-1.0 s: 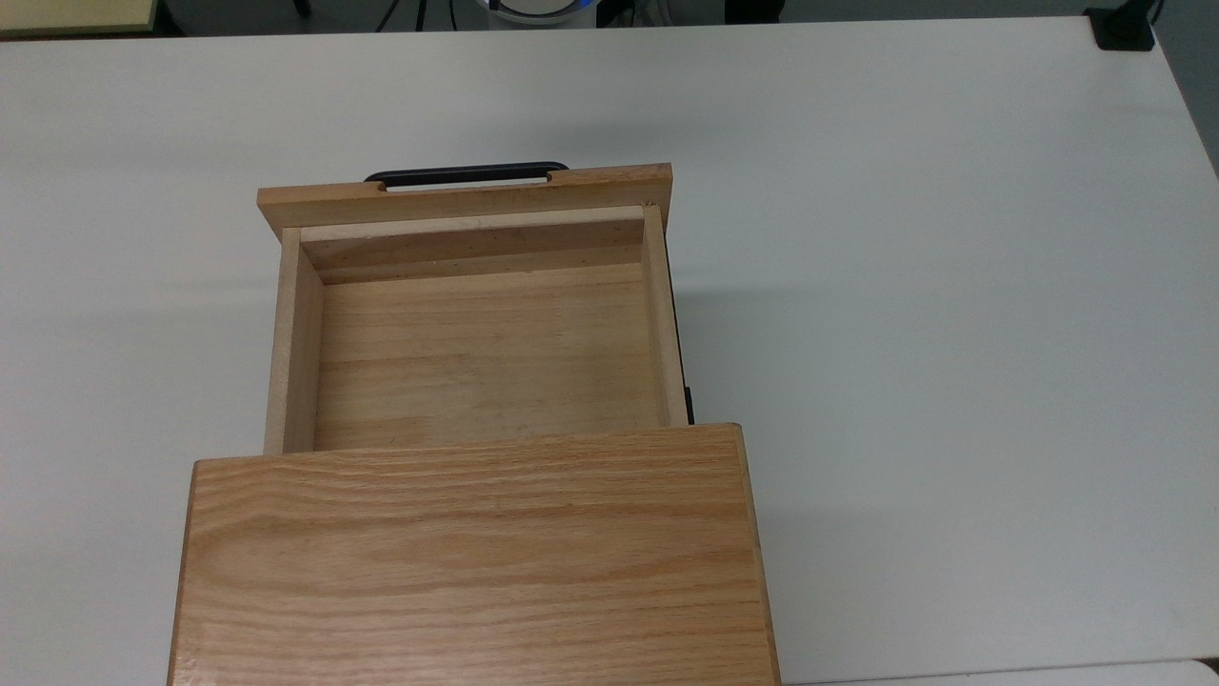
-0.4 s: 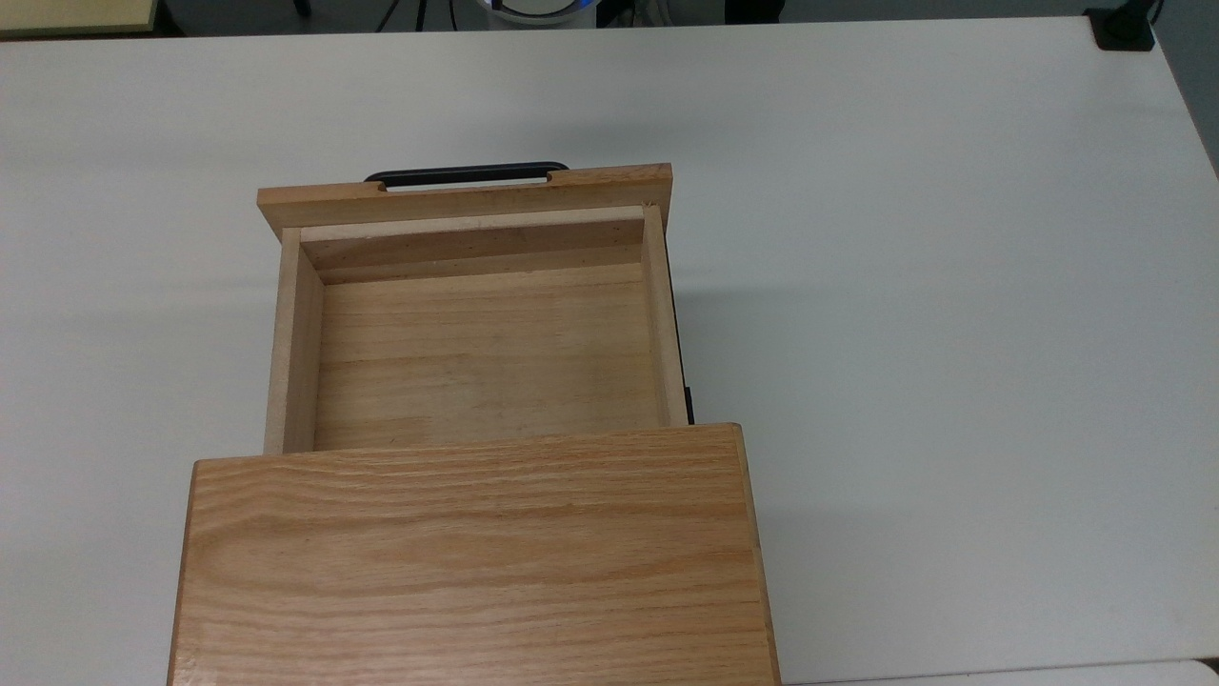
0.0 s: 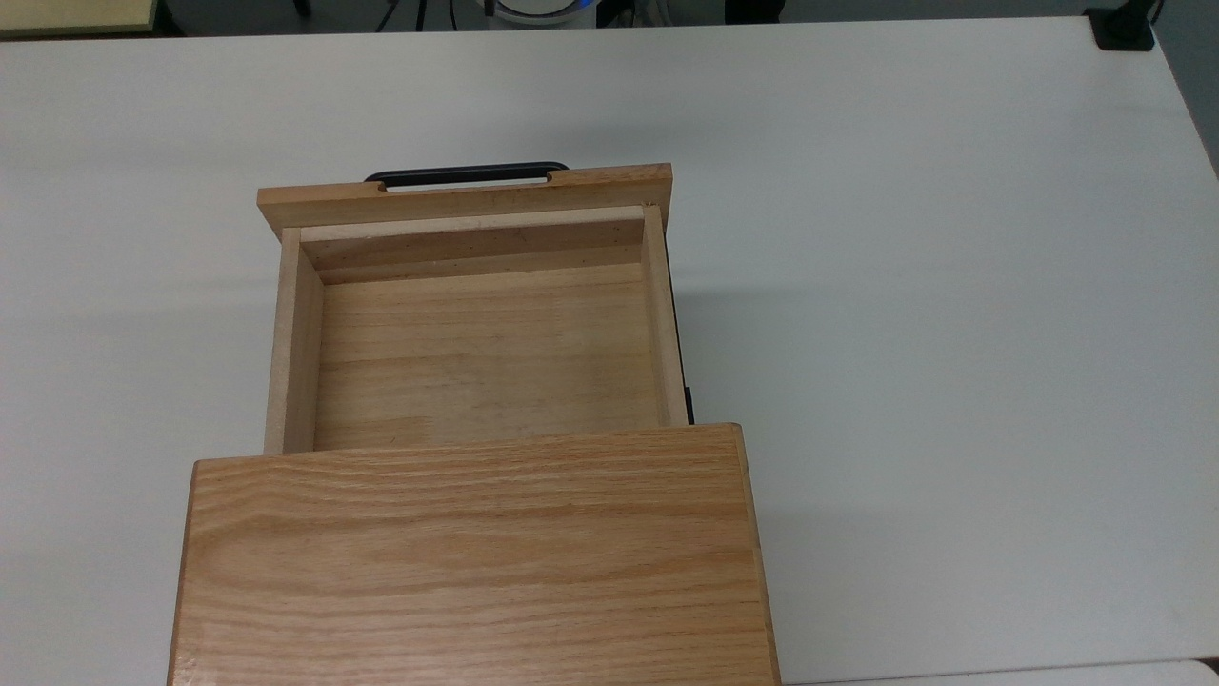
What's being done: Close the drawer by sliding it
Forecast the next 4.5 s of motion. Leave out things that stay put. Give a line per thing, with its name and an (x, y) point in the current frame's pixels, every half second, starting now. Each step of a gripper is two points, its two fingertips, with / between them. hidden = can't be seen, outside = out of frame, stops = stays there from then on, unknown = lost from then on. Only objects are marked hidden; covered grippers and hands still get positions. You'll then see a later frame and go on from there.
wooden drawer with black handle: (476, 332) (476, 332) (476, 337) (476, 387) (476, 470) (478, 546) (478, 587) (478, 600) stops
gripper: (400, 0)/(489, 11) (445, 53)/(460, 55) (454, 174)/(461, 174) (458, 228)/(464, 228) (454, 307)/(460, 308) (467, 386)/(473, 387) (473, 428)/(481, 428) (471, 449)/(480, 450) (472, 306)/(524, 312) (455, 92)/(561, 106)

